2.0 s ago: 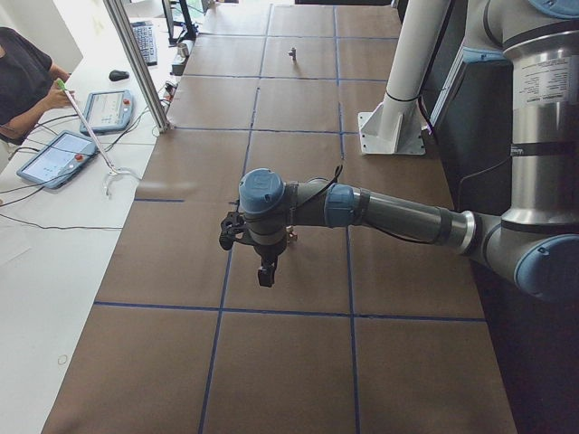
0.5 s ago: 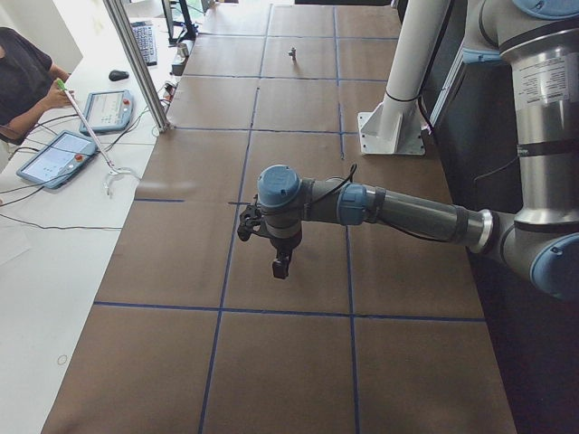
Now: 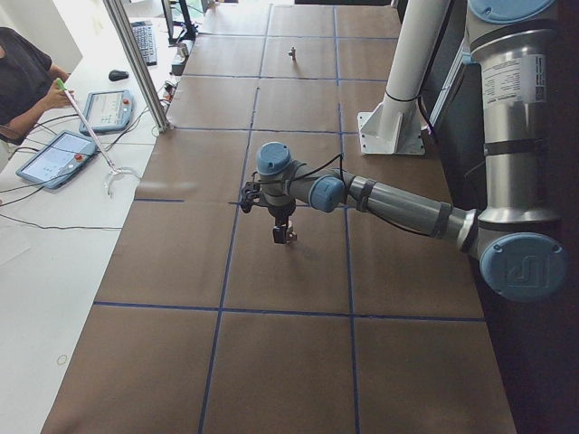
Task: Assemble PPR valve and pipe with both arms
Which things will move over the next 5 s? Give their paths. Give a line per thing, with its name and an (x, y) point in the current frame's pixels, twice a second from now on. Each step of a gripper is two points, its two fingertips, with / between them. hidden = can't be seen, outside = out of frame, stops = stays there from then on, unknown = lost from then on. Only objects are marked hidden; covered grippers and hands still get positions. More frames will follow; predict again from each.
white and brass PPR valve: (289, 232) (289, 232) (289, 232) (289, 232) (289, 232) (287, 228) (284, 204) (280, 170) (284, 152) (288, 134) (291, 120)
robot's left gripper: (284, 242)/(289, 217) (286, 235)/(288, 213) (286, 233)/(289, 212) (285, 236)/(288, 215) (285, 234)/(288, 219) (285, 229)/(287, 219) (279, 208)/(280, 198) (279, 164)/(280, 155) (289, 133)/(288, 125) (288, 118)/(287, 111) (290, 118)/(289, 112)

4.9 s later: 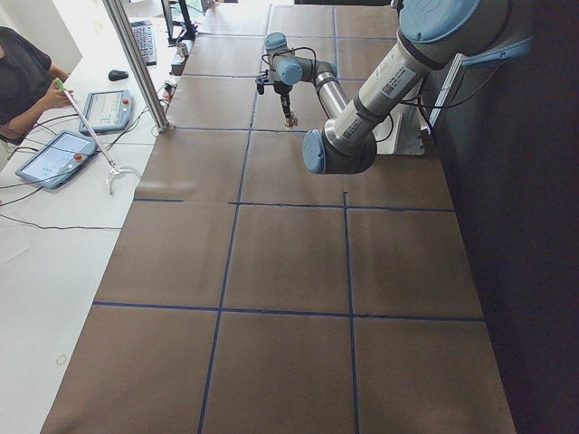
robot's left gripper: (289, 118)/(289, 111) (290, 120)/(290, 114) (290, 120)/(290, 113) (290, 120)/(289, 114) (288, 121)/(288, 115) (289, 125)/(288, 115) (289, 121)/(288, 107) (294, 118)/(294, 102) (299, 122)/(299, 105) stops
robot's right gripper: (303, 3)/outside (303, 3)/outside (303, 3)/outside (303, 3)/outside (304, 4)/outside (304, 4)/outside (304, 5)/outside (302, 13)/(300, 7) (295, 38)/(293, 30) (291, 49)/(289, 41) (293, 53)/(291, 44)

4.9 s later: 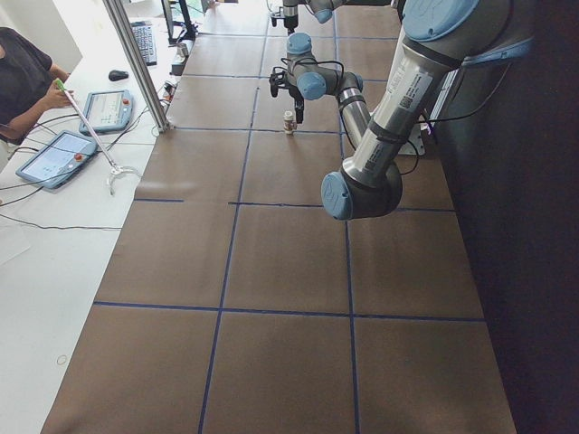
robot's left gripper: (300, 123)/(299, 105) (300, 123)/(299, 105) (300, 123)/(299, 105) (300, 123)/(299, 105) (299, 122)/(299, 105) (301, 128)/(301, 110) (302, 134)/(302, 116) stops
robot's right gripper: (292, 52)/(290, 44) (294, 54)/(292, 46) (294, 54)/(293, 48) (294, 53)/(293, 51) (288, 51)/(288, 49) (282, 64)/(283, 62) (286, 86)/(289, 85) (285, 98)/(288, 96) (286, 103)/(289, 102) (289, 106)/(292, 105) (289, 107)/(292, 105)

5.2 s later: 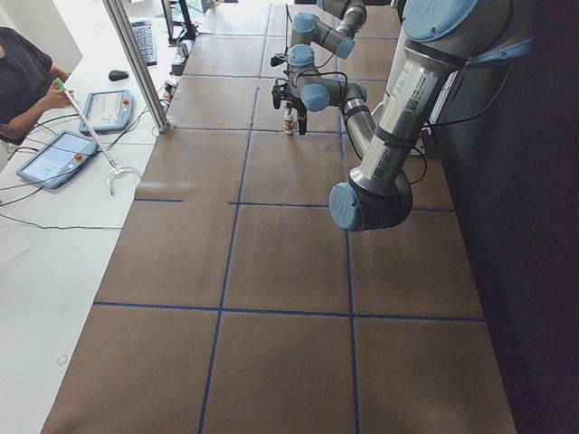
robot's left gripper: (303, 134)/(302, 116) (303, 134)/(302, 116) (302, 133)/(302, 116) (301, 143)/(301, 125) (294, 175)/(298, 156) (283, 209)/(292, 188) (277, 253)/(289, 228) (281, 311)/(292, 280) (288, 316)/(293, 283) (287, 314)/(292, 281) (291, 315)/(297, 282)
robot's right gripper: (289, 108)/(292, 106) (287, 108)/(294, 103) (286, 105)/(295, 99) (293, 80)/(301, 75) (290, 50)/(293, 43) (292, 21)/(291, 14) (299, 6)/outside (302, 0)/outside (303, 5)/outside stops

